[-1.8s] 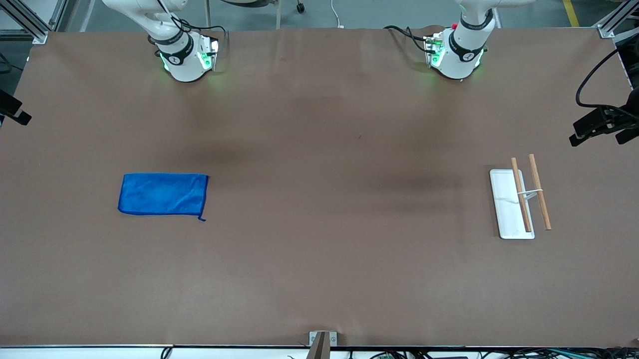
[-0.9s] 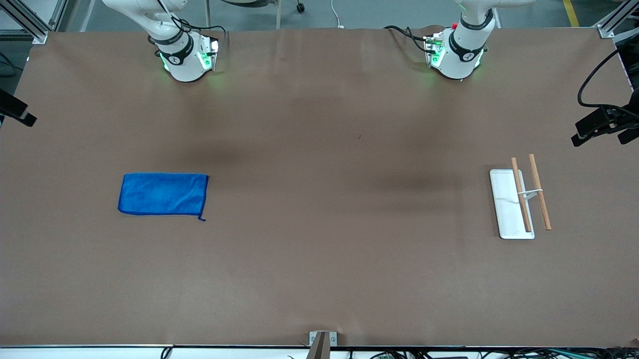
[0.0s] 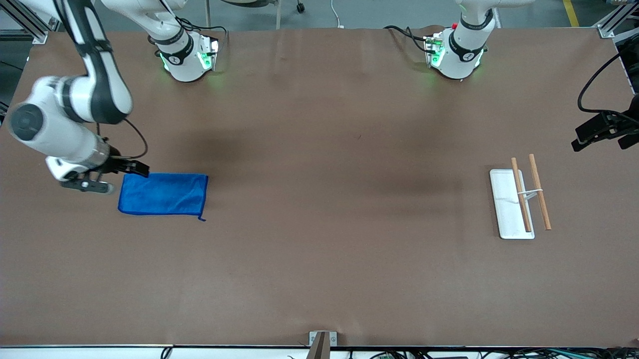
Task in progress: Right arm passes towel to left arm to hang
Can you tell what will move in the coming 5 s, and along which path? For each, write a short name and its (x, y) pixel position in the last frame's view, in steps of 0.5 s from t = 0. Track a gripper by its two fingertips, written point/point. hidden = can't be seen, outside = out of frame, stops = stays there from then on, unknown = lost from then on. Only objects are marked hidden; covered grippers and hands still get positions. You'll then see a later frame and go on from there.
blue towel: (164, 194) (164, 194) (162, 195) (159, 194) (157, 193) (188, 188) (261, 172) (321, 148) (354, 128) (370, 124) (378, 128)
robot's left gripper: (576, 147)/(619, 145) (580, 146)/(623, 146) (588, 129)/(629, 128) (577, 124)/(617, 124) (567, 127)/(609, 128) (565, 135)/(607, 136) (517, 127)/(553, 133) (451, 110)/(469, 122) (417, 113)/(417, 125) (387, 123)/(384, 132) (385, 131)/(383, 135)
robot's right gripper: (118, 170)/(145, 174) (144, 186)/(169, 187) (147, 191)/(163, 190) (150, 190)/(151, 189) (131, 186)/(132, 186) (179, 179)/(180, 178) (258, 162)/(259, 161) (324, 138)/(325, 137) (357, 116)/(358, 115) (376, 114)/(376, 114) (383, 119)/(383, 119)

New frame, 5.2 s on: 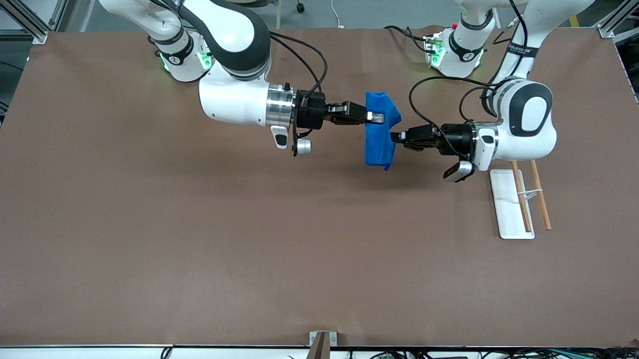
blue towel: (380, 130) (381, 132) (385, 147) (422, 165) (487, 177) (535, 186) (545, 186) (543, 188) (522, 191) stops
robot's left gripper: (389, 137)/(388, 138) (392, 143)/(392, 143) (403, 148)/(403, 148) (442, 156)/(442, 156) (522, 166)/(522, 167) (571, 169)/(572, 169) (603, 168)/(604, 168) (595, 174)/(603, 176) (597, 174)/(628, 181) (564, 152)/(604, 156) (572, 117)/(616, 120)
robot's right gripper: (383, 119)/(383, 119) (383, 120)/(383, 119) (374, 127)/(380, 124) (322, 161)/(338, 151) (232, 207)/(256, 199) (126, 212)/(155, 212) (48, 173)/(80, 178) outside/(32, 130) outside/(24, 125) stops

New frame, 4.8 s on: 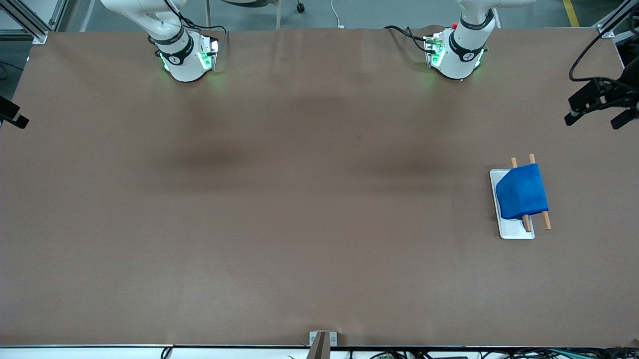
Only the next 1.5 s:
robot's left gripper: (568, 123)/(610, 126) (577, 117)/(623, 120) (571, 125)/(615, 126) (570, 126)/(613, 126)

